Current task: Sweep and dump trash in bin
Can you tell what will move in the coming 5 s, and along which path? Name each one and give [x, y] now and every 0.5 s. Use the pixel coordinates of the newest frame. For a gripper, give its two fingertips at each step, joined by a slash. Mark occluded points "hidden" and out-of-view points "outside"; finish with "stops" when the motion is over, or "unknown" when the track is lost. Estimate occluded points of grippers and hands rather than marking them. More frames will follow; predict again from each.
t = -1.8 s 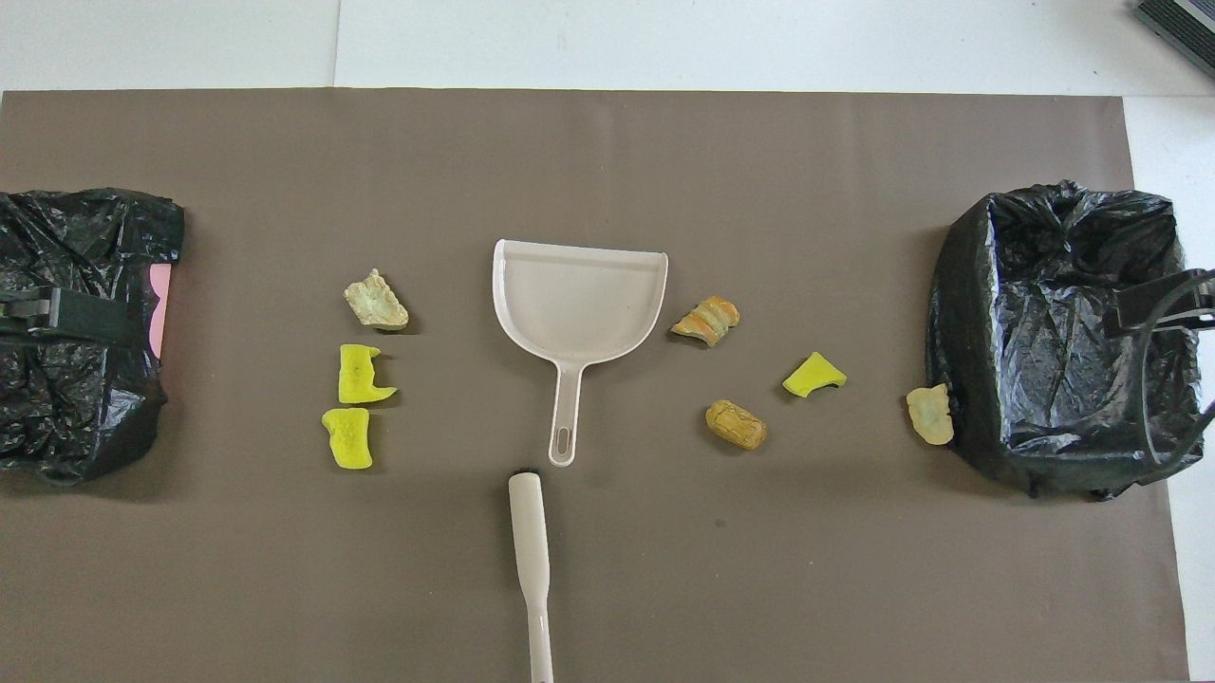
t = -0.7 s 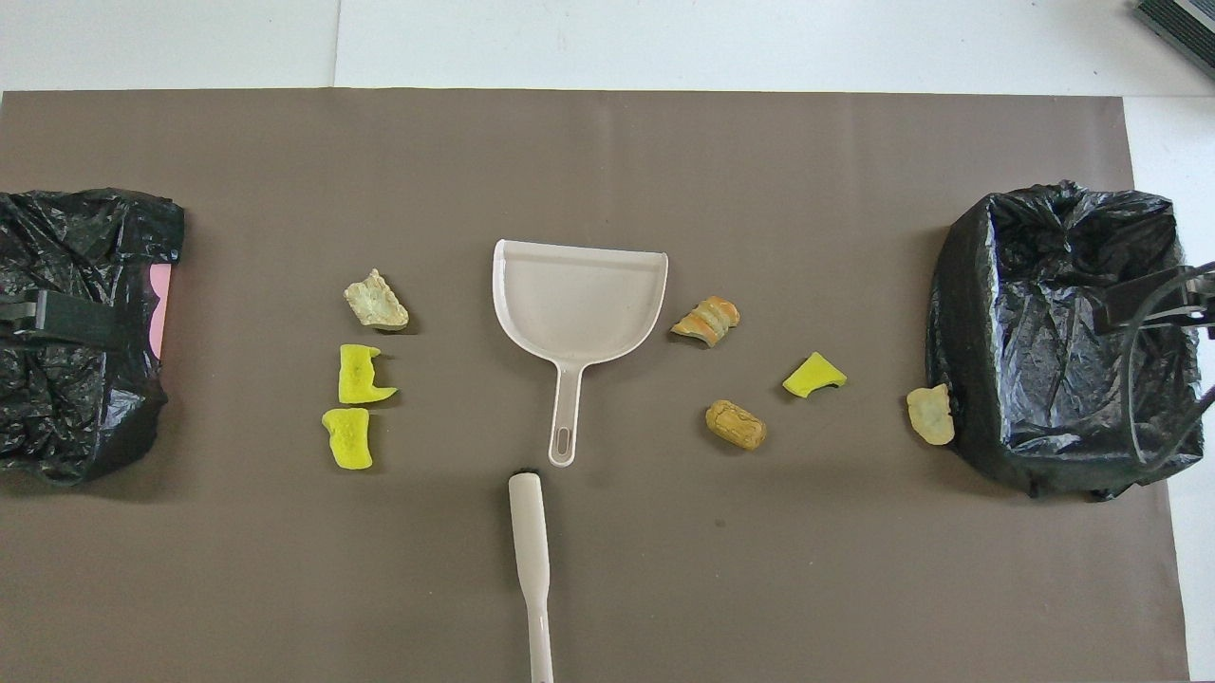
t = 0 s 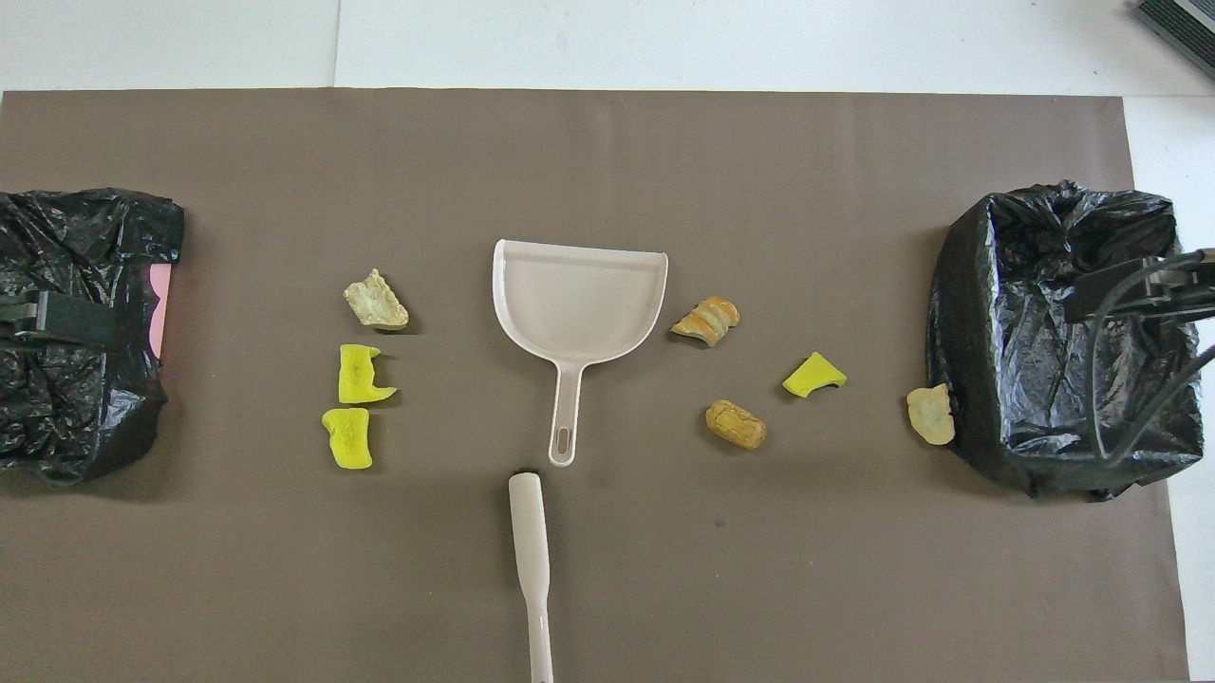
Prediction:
beige dustpan: [577, 315] [577, 315] [577, 315] [577, 315] [577, 315] [577, 315] [577, 315] [577, 316] [577, 318] [587, 305] [603, 275]
beige hand brush: [534, 581] [534, 581] [534, 581] [534, 581] [534, 581] [534, 581] [534, 581] [532, 582] [529, 585] [525, 587] [509, 586]
robot's left gripper: [102, 331]/outside [102, 332]/outside [107, 333]/outside [189, 426]/[77, 423] [318, 530]/[216, 521] [429, 561]/[339, 559] [518, 599]/[439, 602] [556, 600]/[482, 605] [550, 619]/[489, 623] [529, 643]/[508, 644] [524, 650]/[503, 651]
robot's right gripper: [1177, 308]/[1071, 309] [1107, 285]/[1004, 287] [1007, 273]/[914, 274] [893, 272]/[809, 268] [767, 294]/[687, 284] [673, 327]/[599, 306] [602, 376]/[532, 355] [598, 415]/[535, 401] [587, 439]/[562, 438] [597, 422]/[572, 422] [659, 380]/[633, 387]

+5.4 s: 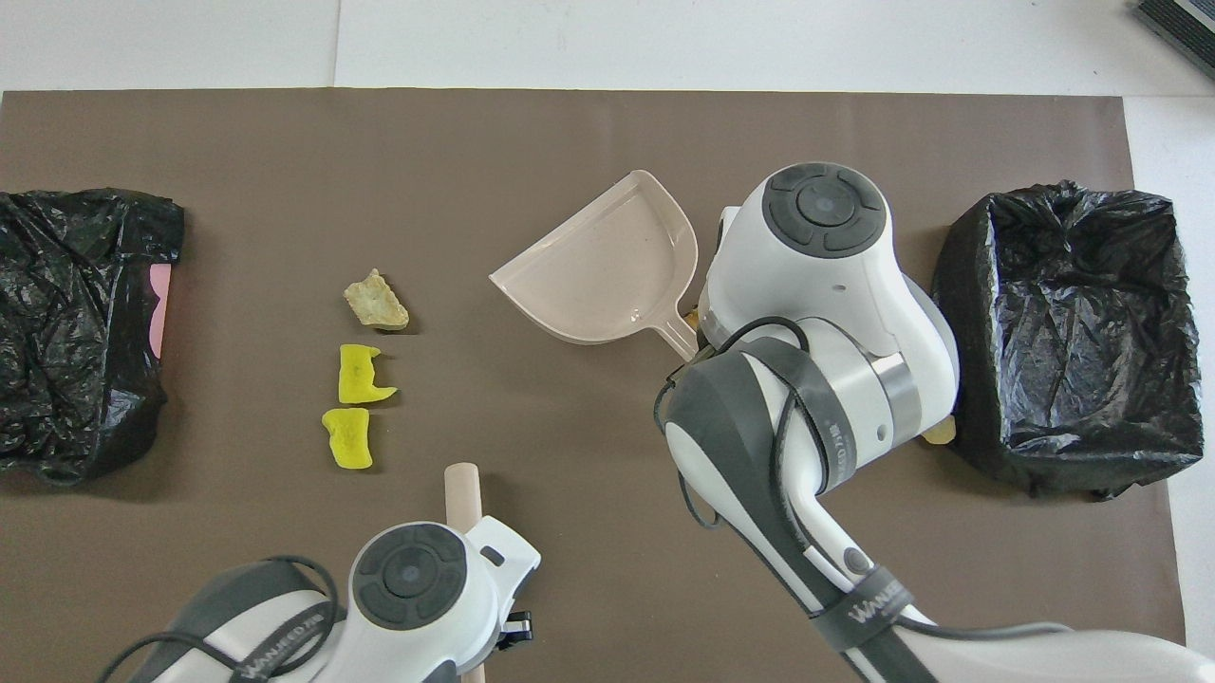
beige dustpan: [611, 273] [622, 316] [607, 367] [597, 388] stops
beige hand brush: [467, 581] [344, 495] [261, 441] [270, 447] [351, 450] [443, 460] [507, 452] [428, 380] [372, 348] [337, 334] [425, 391]
yellow L-shaped sponge scrap: [363, 374] [363, 374] [363, 374] [363, 374] [397, 365] [475, 373] [540, 379] stops
yellow oblong sponge scrap: [347, 436] hidden [347, 436] [347, 436] [395, 431] [479, 441] [551, 451] [557, 438] stops
pale bread chunk: [376, 302] [376, 302] [376, 302] [376, 302] [376, 302] [376, 302] [376, 302] [376, 302] [379, 303] [390, 306] [486, 344]
robot's left gripper: [483, 642]/[460, 645] [358, 552]/[333, 557] [243, 483]/[220, 488] [280, 503]/[258, 507] [359, 496]/[339, 501] [463, 510]/[443, 513] [527, 504]/[507, 507] [476, 428]/[457, 436] [328, 387]/[306, 389] [331, 381]/[310, 380] [414, 438]/[394, 435]
robot's right gripper: [720, 364]/[699, 381] [762, 355]/[752, 379] [741, 368]/[738, 394] [727, 373]/[726, 398] [711, 368]/[712, 393] stops

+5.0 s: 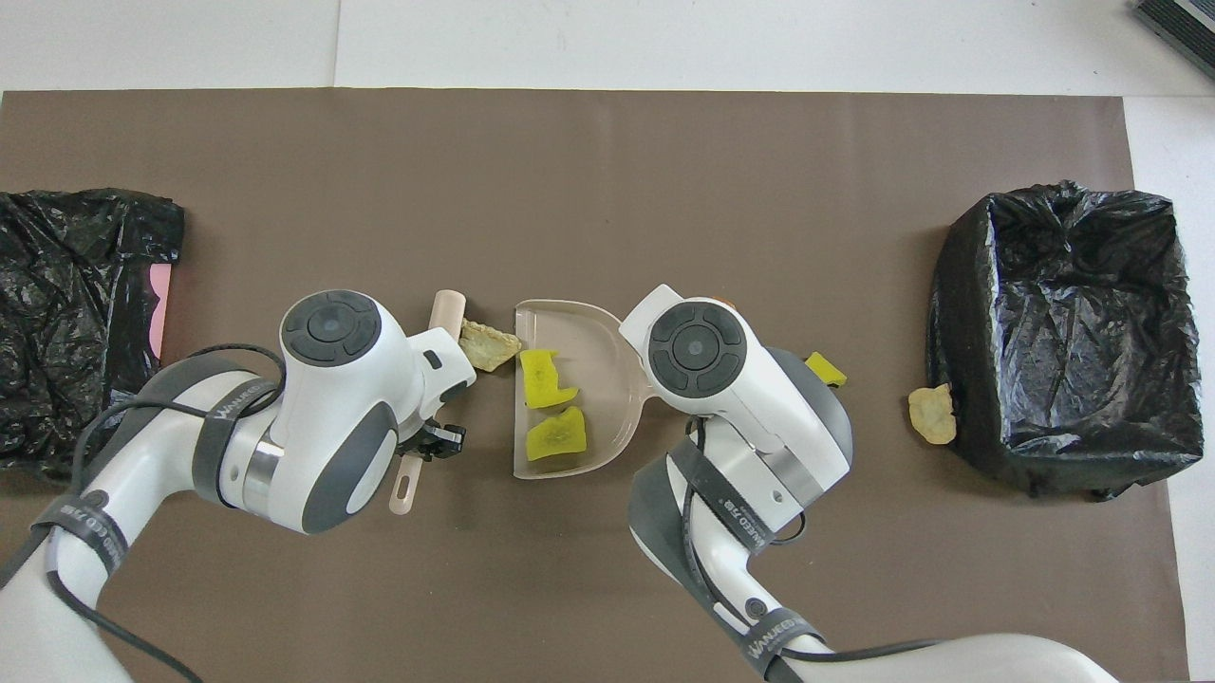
beige dustpan: [589, 389] [592, 388] [615, 375] [671, 353] [763, 329] [899, 325] [1045, 345] [1139, 309] [1154, 339] [1153, 347] [1176, 338]
beige hand brush: [427, 393] [506, 444] [496, 444] [517, 489] [556, 536] [565, 542] [568, 541] [573, 536] [580, 540] stops
yellow L-shaped sponge scrap: [545, 379] [609, 407] [634, 394] [694, 373] [788, 349] [927, 344] [1076, 358] [1177, 319] [1171, 345] [1125, 354] [1152, 347]
yellow oblong sponge scrap: [556, 434] [576, 441] [596, 427] [653, 408] [745, 387] [882, 383] [1030, 400] [1124, 363] [1121, 390] [1079, 412] [1081, 402]
pale bread chunk: [488, 345] [578, 384] [595, 369] [650, 347] [738, 323] [870, 318] [1010, 338] [1111, 300] [1091, 336] [1024, 369] [1018, 372]
robot's left gripper: [417, 440]/[397, 436] [499, 495]/[480, 490] [499, 491]/[478, 491] [527, 540]/[505, 541] [568, 590]/[547, 590] [573, 595]/[552, 597] [578, 590]/[557, 591] [581, 584]/[561, 586] [588, 589]/[566, 590] [582, 522]/[512, 536] [481, 425]/[407, 446]
robot's right gripper: [710, 370]/[711, 394] [714, 371]/[714, 395] [742, 360]/[742, 385] [808, 329]/[809, 356] [911, 297]/[914, 325] [1066, 273]/[1073, 303] outside outside outside outside outside

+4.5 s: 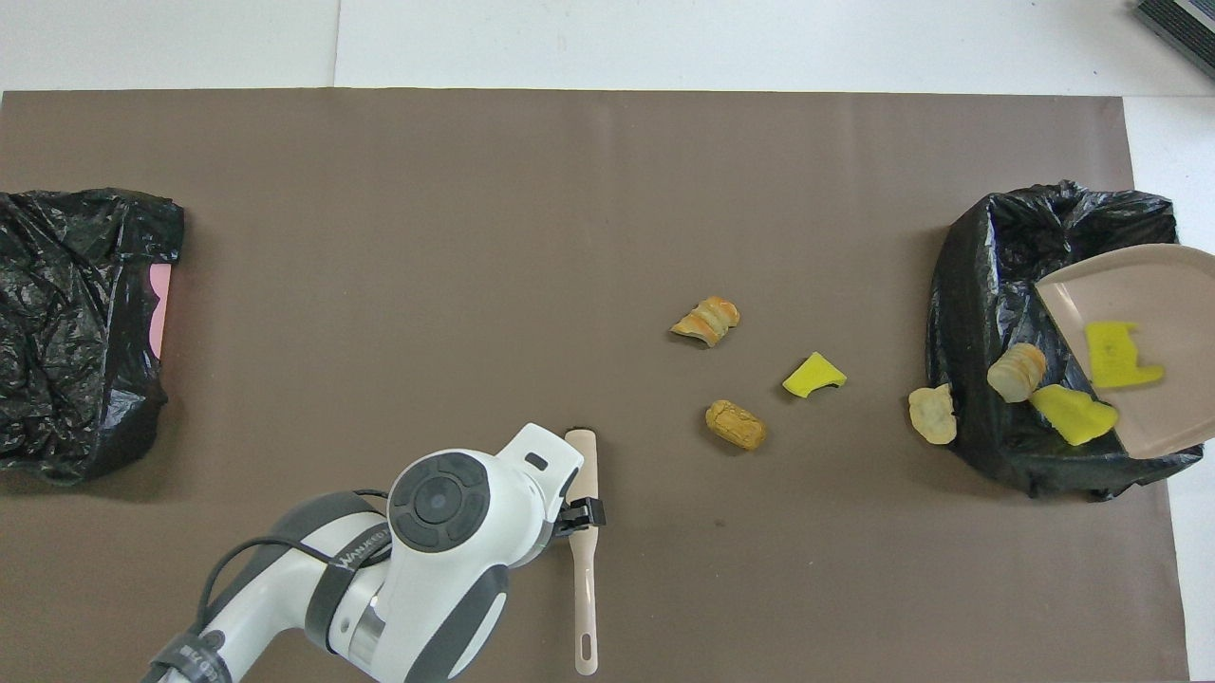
beige dustpan: [1152, 347] [1178, 337] [1189, 333] [1194, 331] [1175, 336] [1100, 331] [1001, 287] [899, 239] [781, 234] [673, 245] [610, 248]
yellow L-shaped sponge scrap: [1120, 355] [1155, 346] [1131, 337] [1107, 330] [1111, 330] hidden [1111, 330] stops
robot's left gripper: [576, 512]/[505, 527] [473, 420]/[398, 441] [350, 391]/[268, 407] [248, 361]/[156, 371] [142, 336]/[33, 342] [102, 343]/outside [107, 348]/outside [116, 350]/outside [112, 353]/outside [120, 345]/[5, 336] [121, 329]/[7, 321]
robot's right gripper: outside outside outside outside outside outside [1197, 321]/[1187, 351] [1037, 331]/[1015, 352] [857, 359]/[830, 368] [709, 367]/[682, 369] [606, 356]/[582, 355]

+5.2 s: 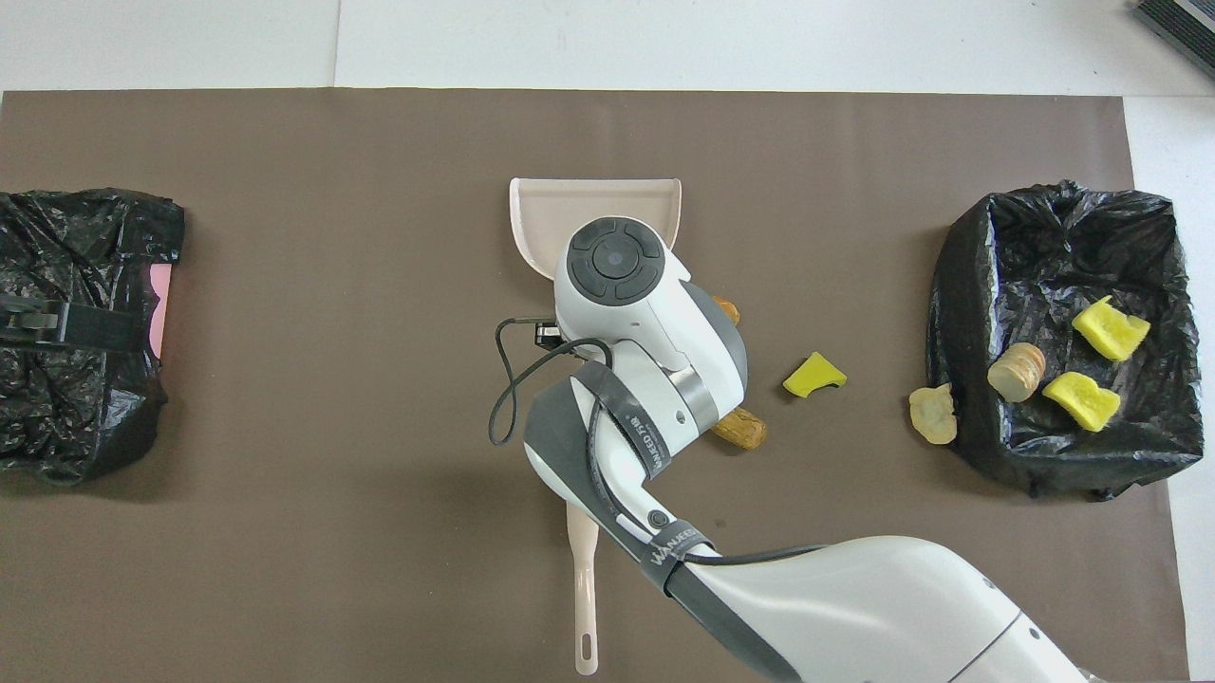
beige dustpan: [596, 247] [596, 247] [596, 247] [596, 247] [596, 247] [596, 247] [596, 247] [596, 246] [598, 239] [554, 222] [482, 229]
beige hand brush: [583, 541] [583, 541] [583, 541] [583, 541] [583, 541] [583, 541] [583, 541] [583, 541] [583, 541] [593, 541] [611, 546]
robot's left gripper: [122, 330]/[8, 324] [124, 342]/[11, 336] [133, 346]/[21, 339] [307, 279]/[206, 276] [484, 271]/[402, 260] [580, 295]/[508, 283] [620, 309]/[552, 299] [611, 318]/[555, 310] [581, 312]/[558, 306] [503, 299]/[482, 285] [381, 286]/[367, 262]
robot's right gripper: [610, 350]/[579, 349] [632, 363]/[559, 362] [640, 436]/[562, 436] [626, 545]/[549, 547] [621, 610]/[549, 614] [622, 616]/[553, 616] [624, 611]/[563, 610] [625, 602]/[565, 599] [621, 588]/[569, 585] [602, 584]/[582, 583] [619, 592]/[598, 591]

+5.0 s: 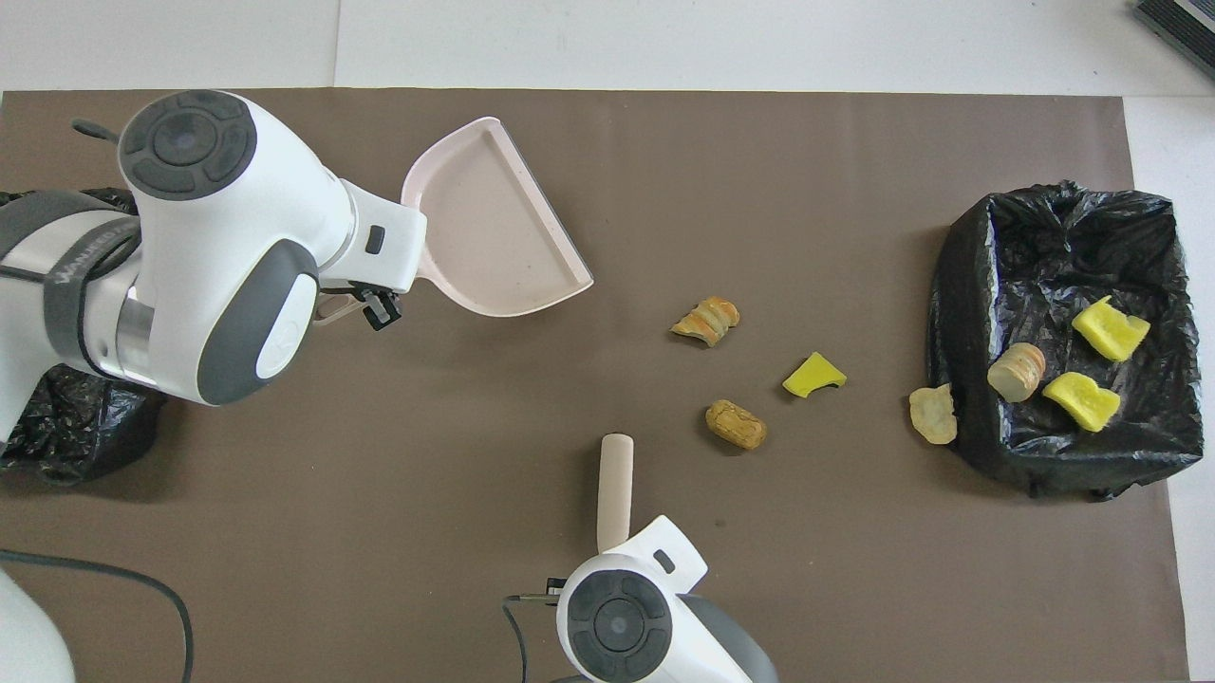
beige dustpan: [480, 230] [491, 301] [525, 348] [553, 375] [559, 389] stops
beige hand brush: [611, 546] [760, 513] hidden hidden [875, 471] [839, 457] [876, 458] hidden [902, 505] [848, 482] hidden
small yellow sponge wedge: [814, 376] [814, 376] [814, 376] [814, 376] [814, 376] [781, 373] [767, 372] stops
robot's left gripper: [379, 286]/[365, 263] [369, 334]/[361, 309] [420, 381]/[413, 358] [450, 415]/[442, 392] [458, 430]/[450, 407] stops
robot's right gripper: [621, 592]/[601, 590] [765, 565]/[743, 558] [892, 523]/[870, 514] [928, 519]/[906, 511] [903, 515]/[882, 509] [828, 506]/[806, 503] [888, 502]/[865, 496] [912, 556]/[890, 546] [907, 568]/[886, 558] [861, 526]/[840, 521] [855, 508]/[832, 505]

